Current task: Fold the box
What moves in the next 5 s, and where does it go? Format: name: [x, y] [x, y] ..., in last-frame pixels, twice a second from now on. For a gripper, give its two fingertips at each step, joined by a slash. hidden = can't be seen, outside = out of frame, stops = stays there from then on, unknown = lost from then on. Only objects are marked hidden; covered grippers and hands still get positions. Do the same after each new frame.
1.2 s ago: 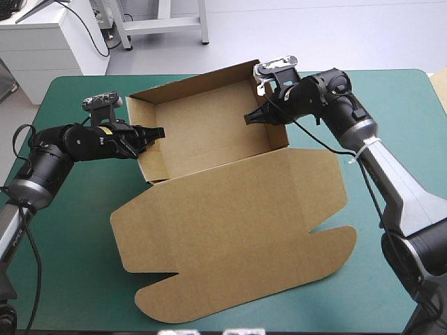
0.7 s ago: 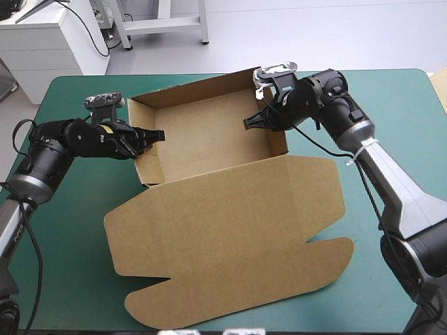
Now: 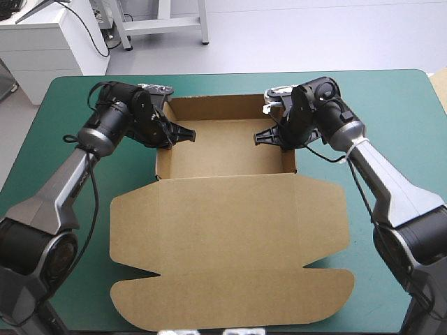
brown cardboard box with open lid: [230, 217] [234, 227] [240, 231] [243, 231] [244, 229] [244, 229] [244, 229] [246, 230] [311, 198] [369, 186] [397, 194]
left gripper: [166, 145]/[170, 145] [174, 161]/[179, 161] [170, 165]/[190, 169] [157, 142]/[181, 150] [135, 113]/[151, 124] [75, 177]/[92, 189] [87, 249]/[100, 265] [89, 271]/[99, 287] [86, 273]/[96, 288] [82, 278]/[93, 294] [80, 285]/[90, 302]
right gripper: [284, 149]/[288, 149] [285, 163]/[289, 162] [283, 163]/[299, 159] [285, 148]/[308, 144] [290, 131]/[314, 128] [288, 143]/[312, 141] [281, 156]/[301, 154] [287, 156]/[292, 155] [369, 137]/[374, 137] outside outside

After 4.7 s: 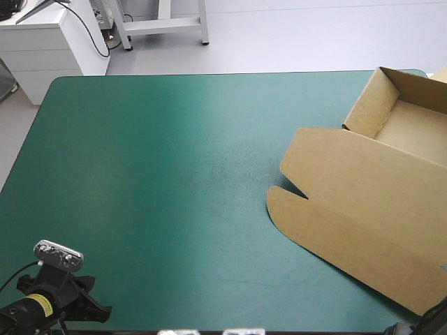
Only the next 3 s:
brown cardboard box with open lid: [391, 191] [401, 197] stops
right gripper: outside outside outside [430, 167]/[446, 166] [413, 204]/[435, 202] [392, 252]/[419, 249] [382, 273]/[412, 269]

